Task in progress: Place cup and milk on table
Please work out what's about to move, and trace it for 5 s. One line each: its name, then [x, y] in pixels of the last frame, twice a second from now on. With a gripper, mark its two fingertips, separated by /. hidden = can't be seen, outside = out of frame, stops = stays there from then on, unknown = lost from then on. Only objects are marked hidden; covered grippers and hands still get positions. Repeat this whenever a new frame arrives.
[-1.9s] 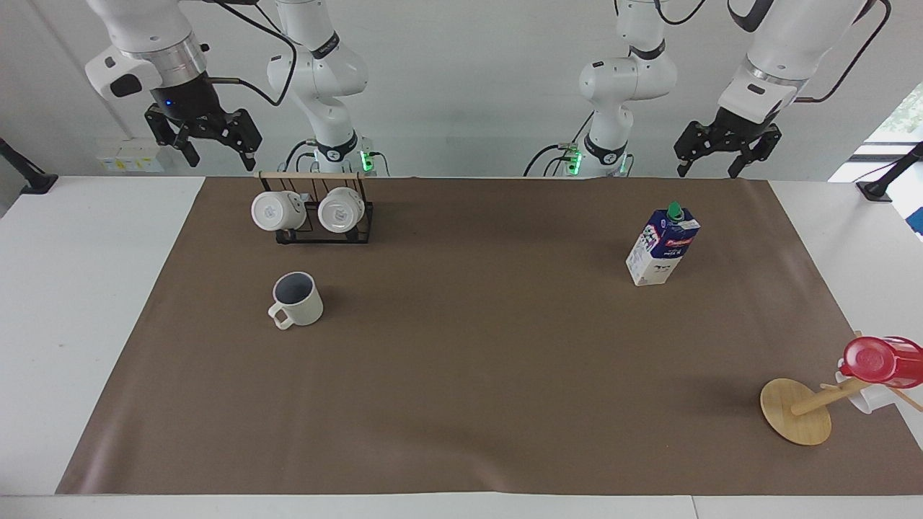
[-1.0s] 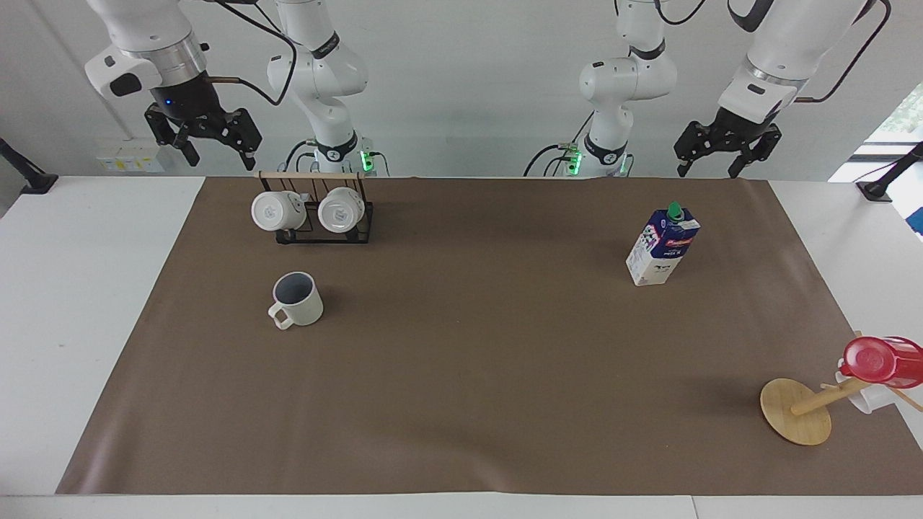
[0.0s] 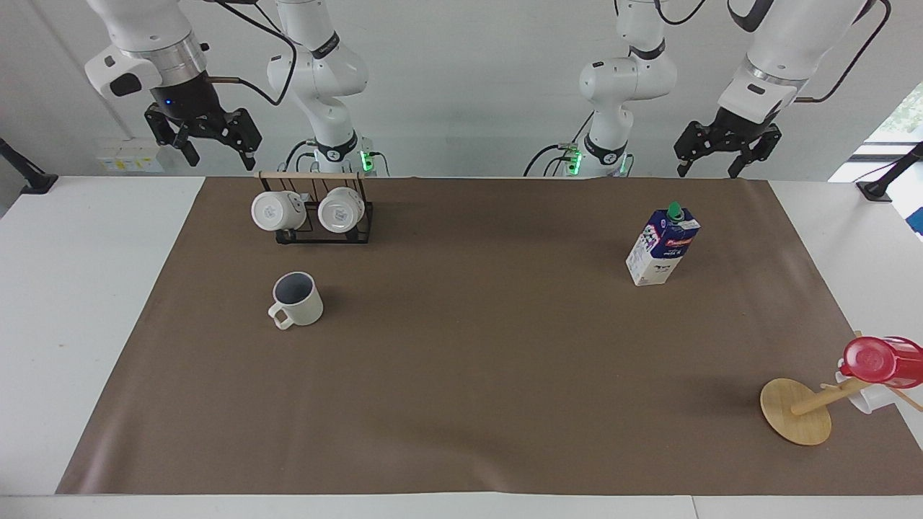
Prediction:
white mug with dark interior: [296, 298] [296, 298] [296, 298] [296, 298] [296, 298] [296, 298] [296, 298] [294, 300] [292, 299] [318, 288] [385, 272]
robot's left gripper: [684, 174]/[732, 174] [684, 174]/[732, 174] [684, 174]/[732, 174] [684, 174]/[732, 174] [684, 174]/[732, 174] [684, 174]/[732, 174] [685, 174]/[732, 174] [684, 174]/[732, 174] [683, 174]/[731, 175] [683, 177]/[729, 177] [679, 194]/[723, 193]
robot's right gripper: [197, 163]/[249, 167] [197, 163]/[249, 167] [225, 201]/[277, 203] [269, 266]/[316, 266] [286, 290]/[329, 290] [289, 297]/[330, 298] [301, 301]/[320, 302] [310, 302]/[312, 302] [311, 298]/[313, 298] [365, 285]/[366, 286] [413, 270]/[415, 271]

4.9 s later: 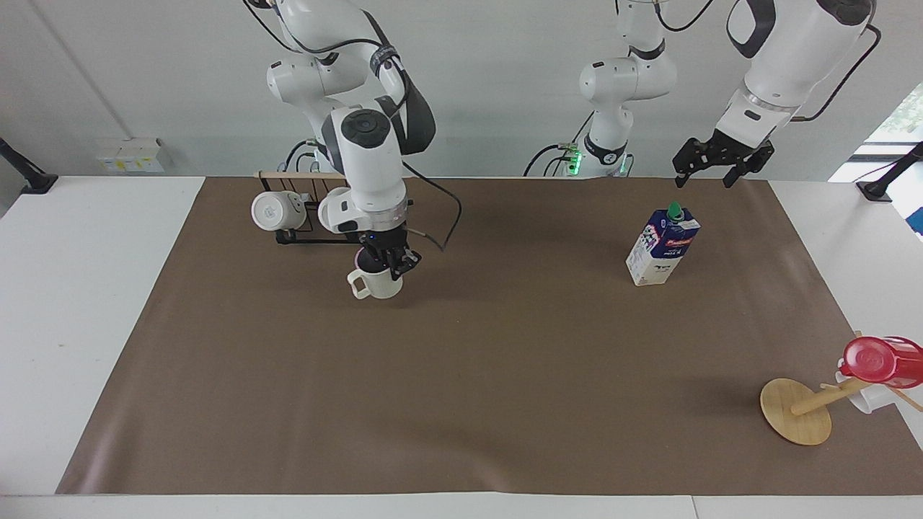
white mug with dark interior: [376, 272] [405, 270] [433, 268] stops
robot's left gripper: [681, 188]/[725, 187] [676, 202]/[719, 202] [669, 214]/[712, 214] [663, 217]/[705, 216] [661, 220]/[701, 219] [658, 228]/[698, 227] [654, 229]/[694, 228] [655, 229]/[695, 228] [656, 229]/[695, 228] [664, 230]/[690, 230] [668, 227]/[692, 227]
robot's right gripper: [400, 275]/[402, 275] [438, 268]/[439, 269] [448, 273]/[450, 273] [447, 277]/[449, 277] [448, 279]/[450, 280] [447, 281]/[450, 282] [436, 274]/[462, 287] [406, 261]/[445, 272] [337, 244]/[380, 252] [243, 203]/[291, 209] [206, 178]/[255, 184]

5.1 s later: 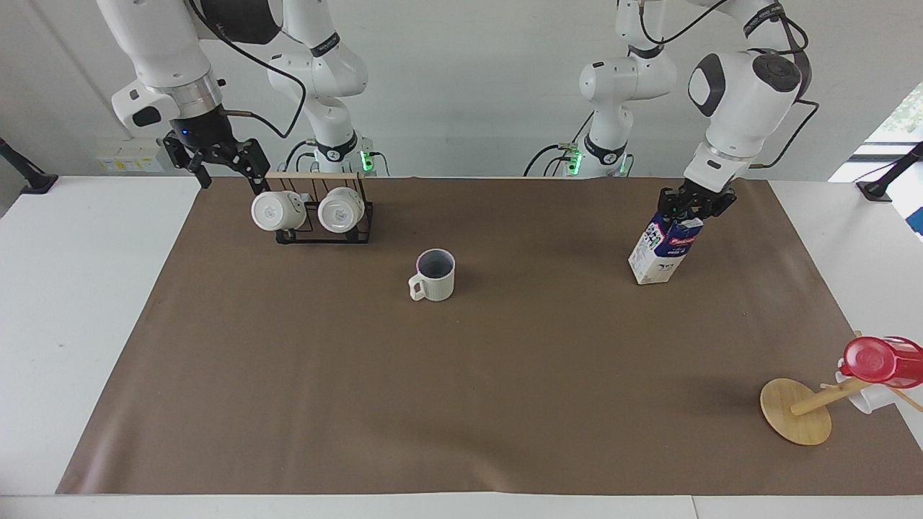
blue and white milk carton: [665, 244] [611, 228] [566, 222] [530, 234] [512, 252] [506, 265] stops
robot's left gripper: [667, 226]/[692, 225] [606, 207]/[632, 205] [567, 198]/[594, 198] [523, 207]/[549, 206] [503, 242]/[528, 241] [499, 251]/[524, 250] [498, 250]/[525, 248] [497, 250]/[525, 249] [490, 248]/[533, 246] [505, 216]/[550, 213] [573, 185]/[621, 183]

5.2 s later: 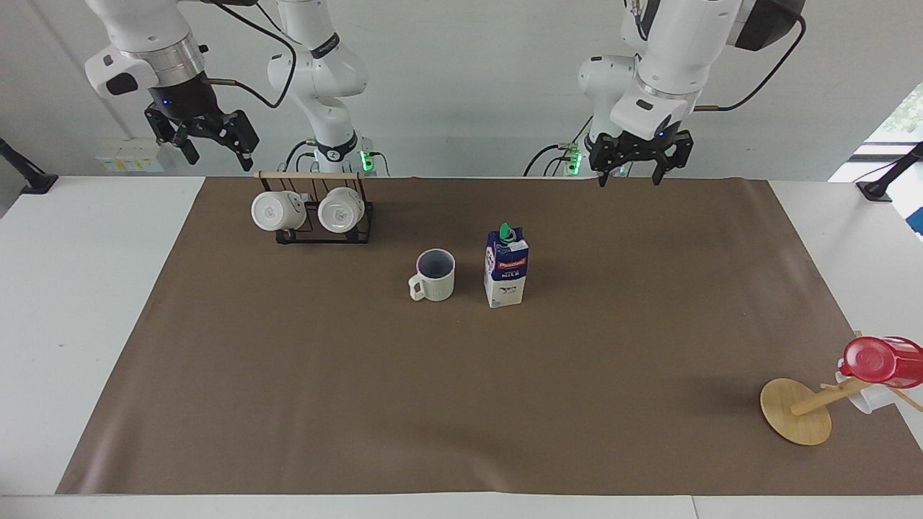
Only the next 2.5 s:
robot's left gripper: [604, 183]/[654, 182] [661, 187]/[711, 185] [692, 189]/[742, 187] [697, 189]/[747, 187] [699, 189]/[748, 187] [691, 187]/[740, 187]

